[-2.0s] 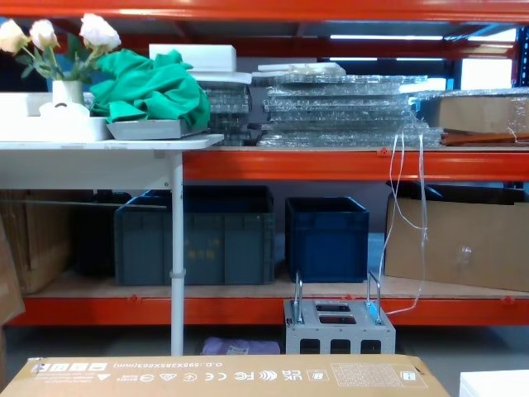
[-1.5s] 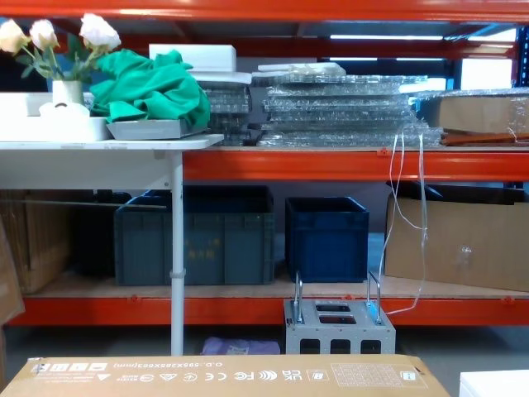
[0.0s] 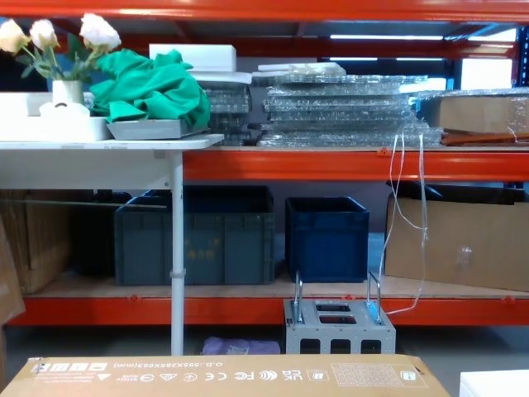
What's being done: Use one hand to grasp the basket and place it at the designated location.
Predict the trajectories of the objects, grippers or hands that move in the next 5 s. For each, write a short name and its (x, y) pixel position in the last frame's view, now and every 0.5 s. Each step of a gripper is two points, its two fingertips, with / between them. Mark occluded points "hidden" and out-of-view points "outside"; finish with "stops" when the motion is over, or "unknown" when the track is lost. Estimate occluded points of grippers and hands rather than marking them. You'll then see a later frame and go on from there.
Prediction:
clear plastic basket with red bar handle: hidden hidden hidden hidden hidden hidden hidden hidden hidden (484, 223) (439, 241)

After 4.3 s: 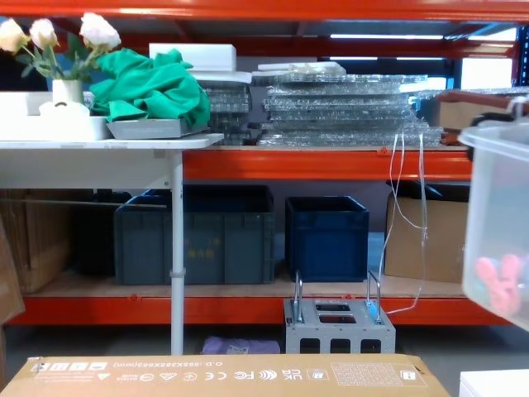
clear plastic basket with red bar handle: (501, 217) (460, 232) (411, 262) (374, 295) (348, 321) (326, 343) (331, 358) (335, 366) (338, 369) (336, 373) (335, 375)
black robot gripper: outside outside outside (456, 237)/(468, 260) (420, 307)/(428, 332) (385, 366)/(391, 394) (384, 394)/(391, 395) (385, 395)/(393, 395) (386, 395)/(394, 395) (384, 383)/(408, 395) (391, 328)/(418, 384)

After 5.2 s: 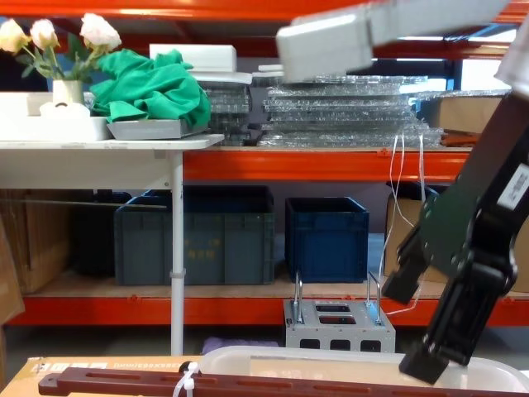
clear plastic basket with red bar handle: (335, 375) (335, 375) (335, 375) (335, 375) (335, 375) (335, 375) (335, 375) (338, 369) (343, 361) (376, 329) (425, 298)
black robot gripper: (396, 298)/(418, 375) (411, 261)/(434, 331) (412, 259)/(434, 327) (387, 301)/(401, 372) (373, 355)/(391, 395) (376, 382)/(396, 395) (381, 394)/(395, 395) (383, 387)/(392, 395) (384, 375)/(390, 395) (427, 310)/(431, 334) outside

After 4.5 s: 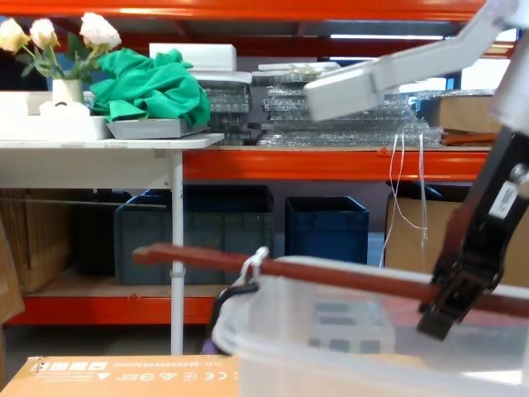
clear plastic basket with red bar handle: (376, 329) (425, 298) (474, 267) (522, 236) hidden hidden hidden hidden hidden hidden hidden

